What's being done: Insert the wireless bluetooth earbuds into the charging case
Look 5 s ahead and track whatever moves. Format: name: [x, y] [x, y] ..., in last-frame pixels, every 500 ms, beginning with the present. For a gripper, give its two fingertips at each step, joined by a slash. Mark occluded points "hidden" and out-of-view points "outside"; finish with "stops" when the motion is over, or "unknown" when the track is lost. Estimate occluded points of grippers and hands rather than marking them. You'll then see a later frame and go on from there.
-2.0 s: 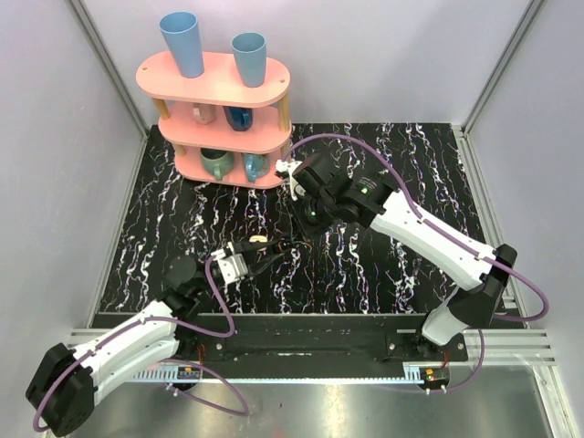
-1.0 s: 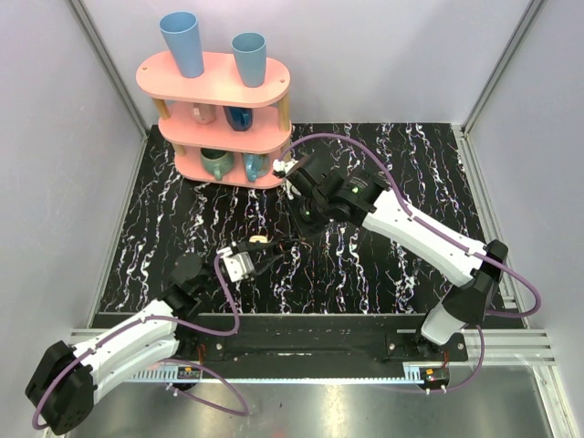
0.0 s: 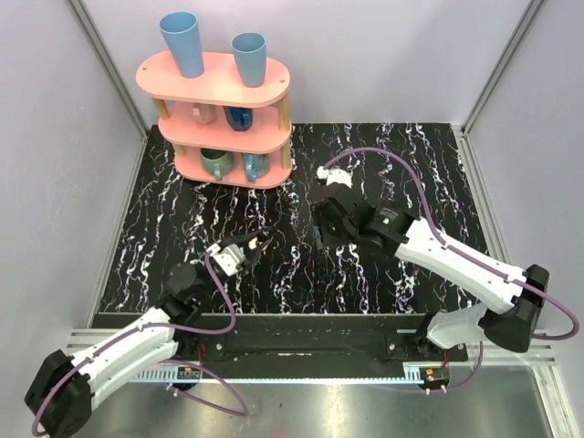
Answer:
right gripper: [317, 245]/[322, 247] [309, 249]/[315, 253] [302, 253]/[308, 259] [297, 255]/[302, 262] [294, 258]/[299, 264] [292, 260]/[296, 265] [292, 261]/[296, 265] [292, 262]/[295, 265] [292, 248]/[295, 251] [292, 231]/[295, 233] [284, 221]/[287, 224]

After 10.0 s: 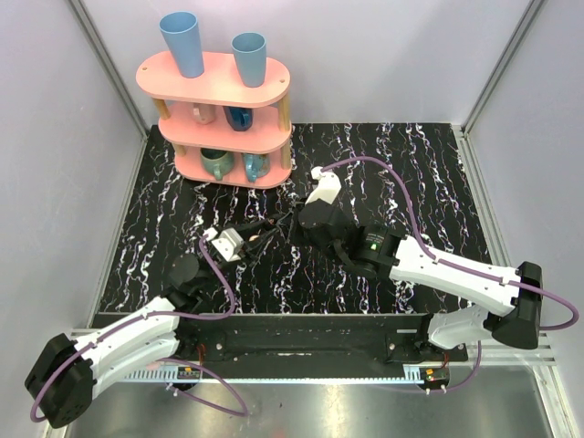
black charging case: [275, 220] [273, 219] [273, 217] [273, 217] [273, 217] [273, 217] [273, 217] [273, 216] [274, 216] [278, 221] [296, 243]
left gripper: [272, 218]/[277, 227] [271, 217]/[276, 227] [270, 216]/[276, 225] [270, 216]/[276, 225] [270, 216]/[276, 225] [270, 216]/[276, 225] [270, 216]/[276, 225] [271, 215]/[276, 224] [271, 215]/[276, 224] [276, 220]/[280, 230] [295, 241]/[296, 252]

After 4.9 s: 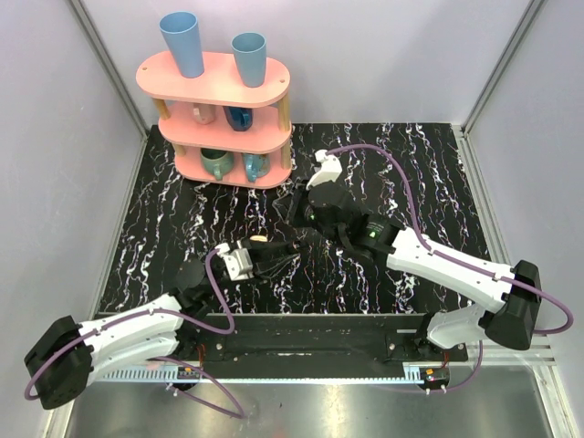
black charging case: [298, 245] [288, 237] [286, 235] [287, 234] [286, 232] [293, 234] stops
left gripper: [297, 243]/[297, 254] [287, 236]/[289, 246] [285, 233]/[287, 243] [287, 233]/[288, 242] [285, 231]/[287, 241] [292, 233]/[293, 243] [295, 233]/[296, 243] [294, 233]/[295, 243] [293, 233]/[294, 243] [294, 238]/[296, 248] [293, 238]/[295, 248]
right gripper: [273, 203]/[276, 206] [316, 236]/[320, 240] [323, 244]/[329, 251] [317, 243]/[324, 254] [322, 236]/[328, 247] [305, 237]/[309, 243] [297, 237]/[300, 241] [297, 236]/[299, 241] [295, 236]/[298, 241] [299, 229]/[301, 235] [302, 226]/[305, 233]

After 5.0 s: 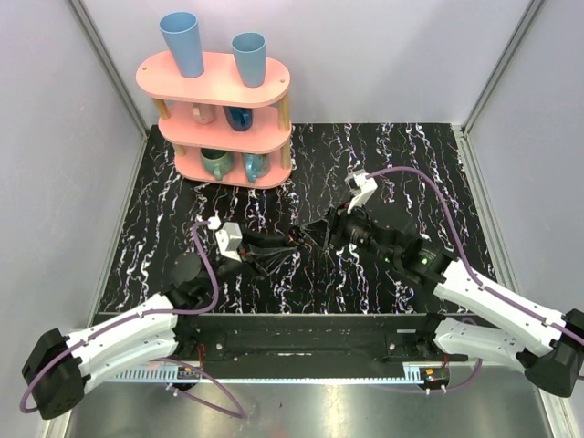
black charging case: [296, 234] [289, 232] [285, 232] [285, 232] [286, 233] [284, 234] [284, 234] [284, 234] [284, 231] [285, 229] [286, 226]
left gripper: [294, 238]/[296, 248] [287, 236]/[289, 245] [283, 235]/[285, 245] [283, 235]/[286, 245] [284, 236]/[287, 245] [283, 236]/[285, 245] [282, 236]/[285, 245] [282, 236]/[285, 245] [283, 234]/[285, 243] [284, 231]/[286, 241] [285, 229]/[287, 238]
right gripper: [300, 226]/[303, 233] [325, 224]/[329, 233] [333, 241]/[338, 249] [330, 250]/[334, 258] [321, 241]/[326, 253] [310, 227]/[317, 241] [307, 228]/[312, 238] [304, 228]/[307, 234] [311, 224]/[314, 229] [320, 220]/[323, 224] [329, 215]/[332, 219]

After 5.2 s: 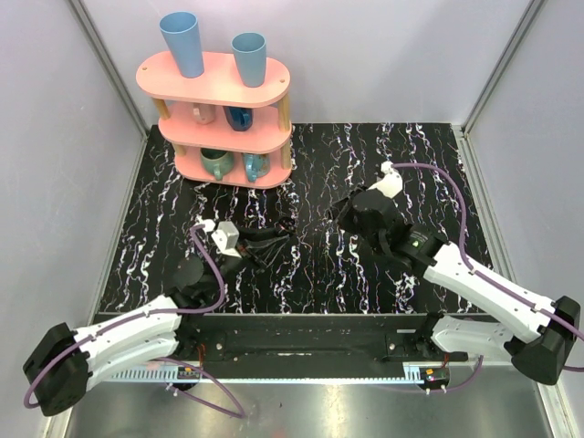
right gripper: [328, 211]/[330, 214] [310, 201]/[313, 204] [297, 201]/[299, 204] [293, 205]/[296, 208] [290, 209]/[293, 212] [290, 209]/[292, 213] [289, 209]/[292, 213] [287, 210]/[290, 213] stops

